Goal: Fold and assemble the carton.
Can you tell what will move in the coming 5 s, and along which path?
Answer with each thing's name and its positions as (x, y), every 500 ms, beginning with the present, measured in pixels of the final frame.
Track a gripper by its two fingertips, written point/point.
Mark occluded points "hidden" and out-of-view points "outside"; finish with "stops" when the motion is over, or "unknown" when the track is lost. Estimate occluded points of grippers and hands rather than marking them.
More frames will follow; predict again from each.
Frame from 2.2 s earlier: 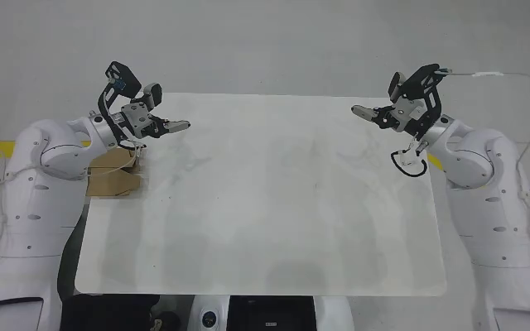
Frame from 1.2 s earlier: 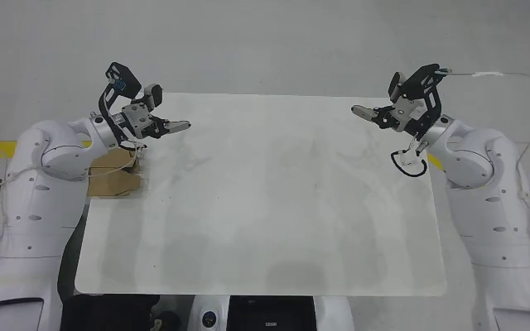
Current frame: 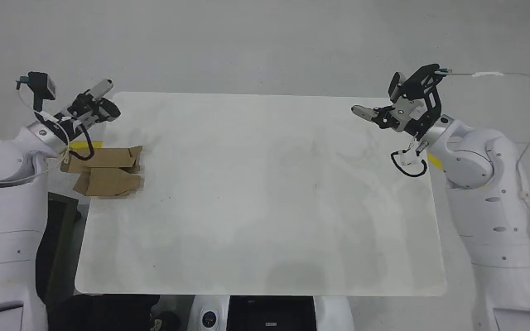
brown cardboard carton: (106, 170) (106, 170) (106, 170) (106, 170) (106, 170) (106, 168) (107, 163) (108, 158) (134, 141) (183, 156) (216, 175)
robot's left gripper: (115, 106)/(109, 81) (61, 111)/(37, 77) (51, 129)/(37, 95) (48, 136)/(28, 99) (29, 164)/outside (54, 189)/(42, 155) (73, 177)/(66, 153) (70, 147)/(70, 147) (98, 111)/(97, 111) (171, 115)/(171, 115) (226, 132)/(226, 132)

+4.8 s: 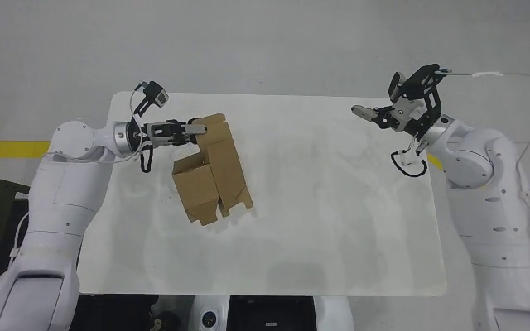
brown cardboard carton: (212, 174) (223, 177) (234, 180) (234, 180) (234, 180) (239, 181) (252, 183) (264, 184) (269, 183) (272, 179) (277, 161)
robot's left gripper: (208, 129)/(208, 129) (234, 135)/(234, 135) (234, 135)/(234, 135) (234, 135)/(234, 135) (234, 135)/(234, 135) (236, 135)/(236, 135) (254, 147)/(254, 147) (269, 142)/(268, 142) (273, 140)/(273, 140) (277, 140)/(277, 140) (261, 125)/(254, 125)
robot's right gripper: (352, 111)/(388, 78) (352, 111)/(388, 78) (352, 111)/(388, 78) (352, 111)/(388, 78) (352, 111)/(388, 78) (337, 125)/(364, 94) (309, 140)/(317, 122) (292, 167)/(292, 144) (278, 179)/(276, 158) (272, 169)/(272, 169) (281, 146)/(281, 146)

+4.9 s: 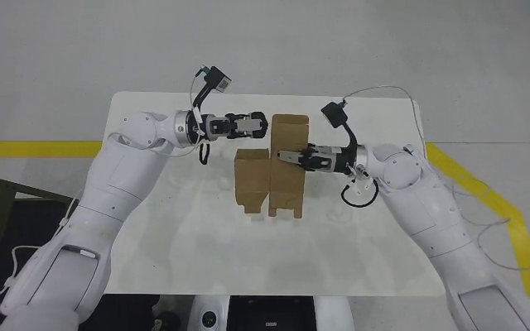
brown cardboard carton: (273, 168) (291, 133) (295, 125) (294, 127) (291, 128) (286, 160) (282, 180) (280, 182) (278, 184) (282, 176) (285, 155)
robot's left gripper: (267, 125)/(260, 125) (253, 139)/(249, 142) (257, 147)/(254, 150) (261, 145)/(260, 145) (259, 144)/(259, 144) (248, 166)/(248, 166) (249, 185)/(249, 185) (246, 188)/(246, 188) (246, 189)/(246, 189) (243, 173)/(245, 170) (245, 157)/(241, 143)
robot's right gripper: (277, 154)/(277, 154) (298, 118)/(298, 118) (304, 109)/(304, 109) (303, 111)/(303, 110) (311, 114)/(311, 112) (335, 151)/(331, 139) (327, 177)/(322, 164) (320, 182)/(316, 168) (309, 175)/(308, 173) (315, 166)/(315, 166) (317, 148)/(317, 148)

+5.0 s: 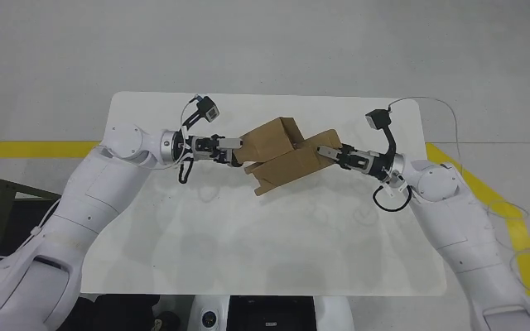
brown cardboard carton: (285, 155) (288, 151) (285, 151) (282, 151) (282, 151) (282, 150) (270, 161) (269, 167) (272, 169) (272, 170) (278, 170)
robot's left gripper: (245, 157)/(241, 143) (247, 153)/(234, 133) (250, 151)/(237, 128) (252, 149)/(248, 134) (253, 148)/(252, 138) (253, 143)/(253, 143) (253, 151)/(253, 151) (260, 161)/(260, 161) (263, 162)/(263, 162) stops
robot's right gripper: (317, 148)/(317, 148) (320, 146)/(320, 146) (317, 145)/(317, 145) (314, 146)/(314, 146) (314, 147)/(314, 147) (318, 145)/(318, 145) (340, 152)/(335, 141) (317, 171)/(301, 155) (305, 174)/(292, 158) (299, 174)/(287, 160) (290, 169)/(283, 162)

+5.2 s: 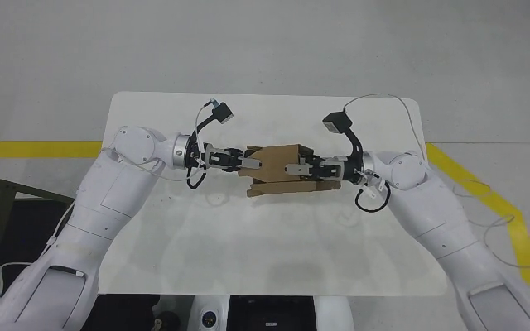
brown cardboard carton: (282, 170) (282, 171) (283, 171) (286, 167) (286, 164) (284, 162) (290, 159) (291, 155) (291, 151) (291, 147) (287, 143)
robot's left gripper: (262, 165)/(262, 165) (264, 167)/(264, 167) (264, 168)/(265, 170) (259, 163)/(252, 161) (272, 167)/(258, 163) (276, 170)/(266, 169) (262, 160)/(254, 154) (265, 161)/(255, 154) (265, 165)/(258, 160) (268, 171)/(262, 165) (270, 176)/(265, 170)
robot's right gripper: (287, 170)/(282, 165) (279, 171)/(276, 166) (276, 170)/(276, 170) (279, 166)/(279, 166) (275, 164)/(275, 164) (272, 163)/(272, 162) (280, 165)/(279, 164) (273, 180)/(273, 180) (284, 160)/(284, 160) (283, 146)/(282, 146) (277, 146)/(277, 146)

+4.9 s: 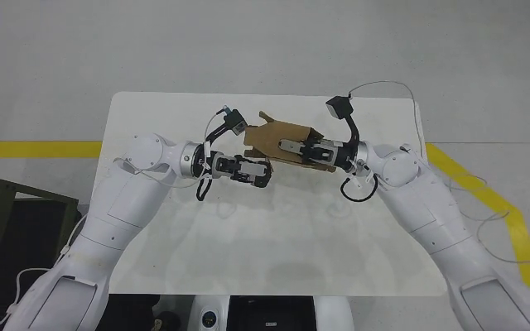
brown cardboard carton: (287, 144) (287, 142) (298, 140) (297, 147) (290, 149) (286, 150) (282, 152) (279, 152) (285, 143) (291, 134) (294, 129)
robot's left gripper: (270, 177)/(265, 171) (268, 173)/(262, 166) (250, 155)/(244, 145) (238, 156)/(245, 150) (240, 160)/(249, 154) (246, 160)/(253, 154) (249, 160)/(257, 155) (251, 159)/(259, 155) (253, 159)/(260, 154) (250, 158)/(256, 153) (247, 167)/(256, 163)
robot's right gripper: (279, 143)/(279, 143) (277, 145)/(277, 145) (295, 137)/(295, 137) (291, 150)/(291, 149) (283, 150)/(283, 150) (276, 154)/(276, 154) (270, 158)/(270, 158) (269, 159)/(268, 158) (267, 160)/(267, 160) (277, 146)/(276, 146) (284, 133)/(284, 133)

